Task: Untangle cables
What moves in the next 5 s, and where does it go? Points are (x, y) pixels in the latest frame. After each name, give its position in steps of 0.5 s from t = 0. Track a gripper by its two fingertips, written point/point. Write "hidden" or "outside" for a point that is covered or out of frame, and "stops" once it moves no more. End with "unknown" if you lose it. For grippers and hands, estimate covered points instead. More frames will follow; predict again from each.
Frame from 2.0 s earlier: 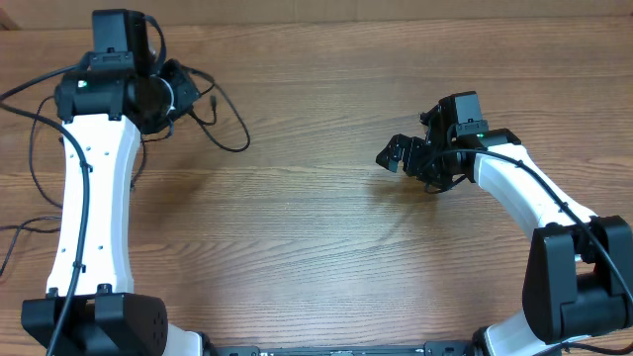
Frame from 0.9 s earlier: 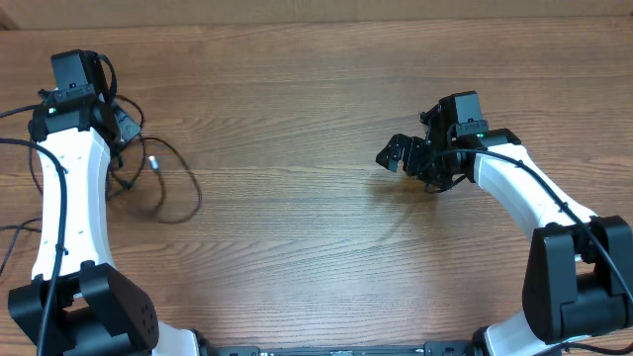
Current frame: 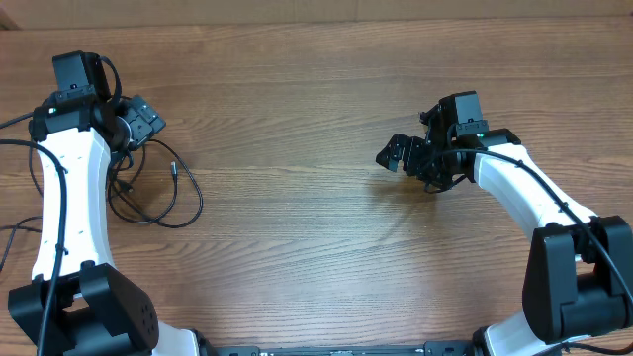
robot's left gripper: (111, 161)/(150, 127) (111, 161)/(150, 127) (111, 161)/(150, 127) (111, 161)/(150, 127) (71, 160)/(115, 118) (126, 164)/(176, 148) (159, 208)/(208, 200) (163, 212)/(216, 209) stops

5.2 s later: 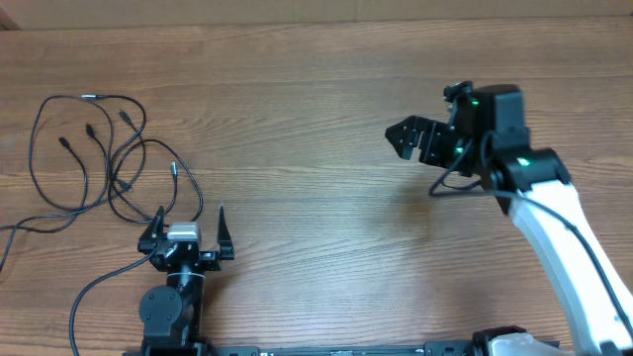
robot's right gripper: (392, 136)/(433, 143) (427, 127)/(471, 122) (441, 181)/(484, 170) (454, 210)/(497, 200) (445, 215)/(486, 200) (452, 201)/(495, 182) (444, 206)/(485, 195) (444, 206)/(485, 195) (447, 207)/(501, 187) (464, 200)/(521, 188) (445, 206)/(500, 188)

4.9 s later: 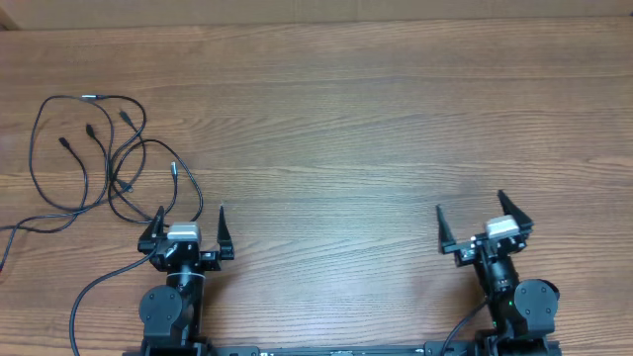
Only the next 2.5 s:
robot's right gripper: (448, 205)/(503, 188) (446, 206)/(500, 188) (465, 196)/(521, 192) stops

